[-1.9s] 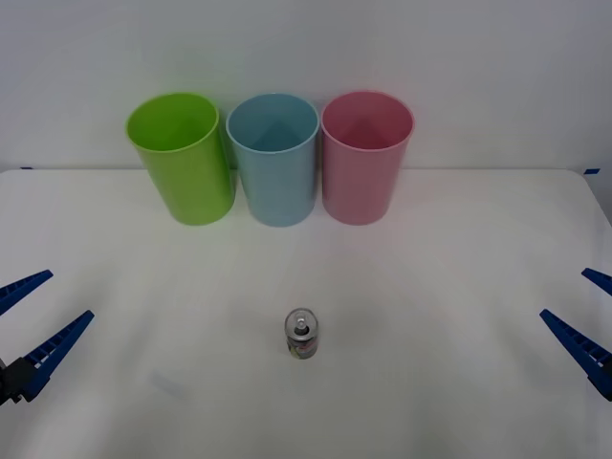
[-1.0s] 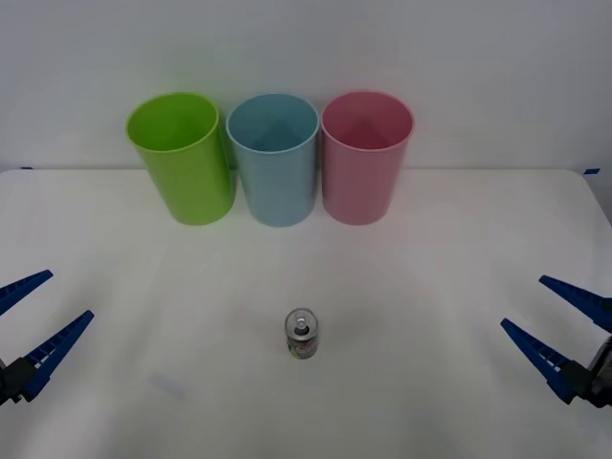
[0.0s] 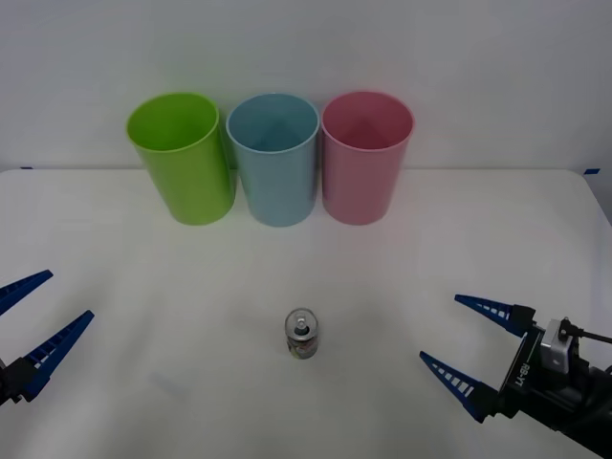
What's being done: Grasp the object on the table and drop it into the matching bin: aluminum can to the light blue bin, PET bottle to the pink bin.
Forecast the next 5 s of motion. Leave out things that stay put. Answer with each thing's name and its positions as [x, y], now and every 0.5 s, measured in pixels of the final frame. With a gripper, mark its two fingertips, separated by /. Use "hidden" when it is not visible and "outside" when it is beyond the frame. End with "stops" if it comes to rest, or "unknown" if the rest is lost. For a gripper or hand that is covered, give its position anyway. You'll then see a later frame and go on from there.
black aluminum soda can: [301, 334] [301, 334] [301, 334] [301, 334] [301, 334] [301, 334] [301, 334] [301, 334] [299, 337] [297, 331] [309, 322]
robot's right gripper: [426, 349]/[458, 298] [387, 357]/[415, 305] [354, 361]/[379, 308] [326, 363]/[353, 309] [307, 363]/[335, 310] [287, 359]/[317, 308] [275, 358]/[306, 308] [271, 359]/[303, 309] [280, 341]/[292, 323] [284, 331]/[286, 328] [294, 320]/[296, 317]

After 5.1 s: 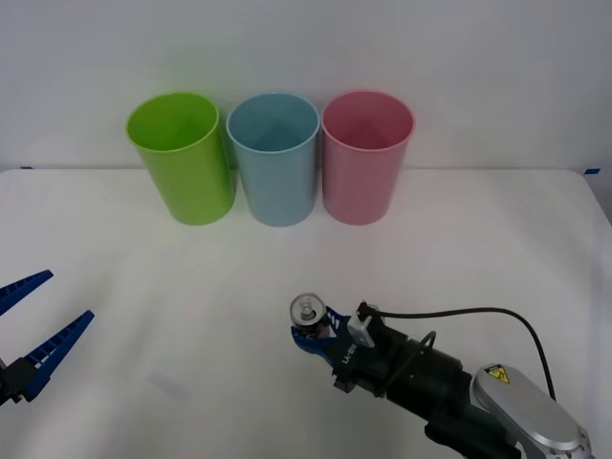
black aluminum soda can: [311, 321] [326, 289] [339, 241] [329, 188] [319, 134] [308, 93] [286, 78] [277, 71] [276, 103] [277, 137] hidden
robot's right gripper: [296, 318]/[298, 315] [311, 281]/[314, 278] [321, 230]/[324, 228] [317, 178]/[320, 176] [306, 118]/[309, 117] [293, 83]/[296, 82] [275, 70]/[278, 69] [262, 62]/[265, 61] [263, 62]/[267, 62] [244, 69]/[289, 60] [242, 75]/[299, 62]

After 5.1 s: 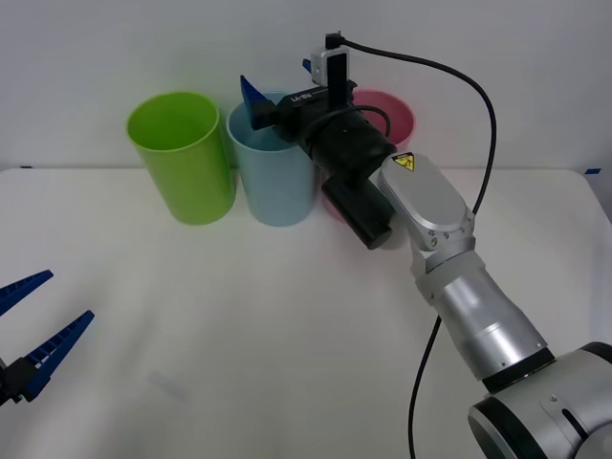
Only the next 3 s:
robot's right gripper: [243, 76]/[300, 62] [261, 102]/[317, 83] [295, 158]/[349, 129] [338, 222]/[390, 187] [382, 274]/[428, 232] [423, 308]/[464, 259] [464, 344]/[498, 289]

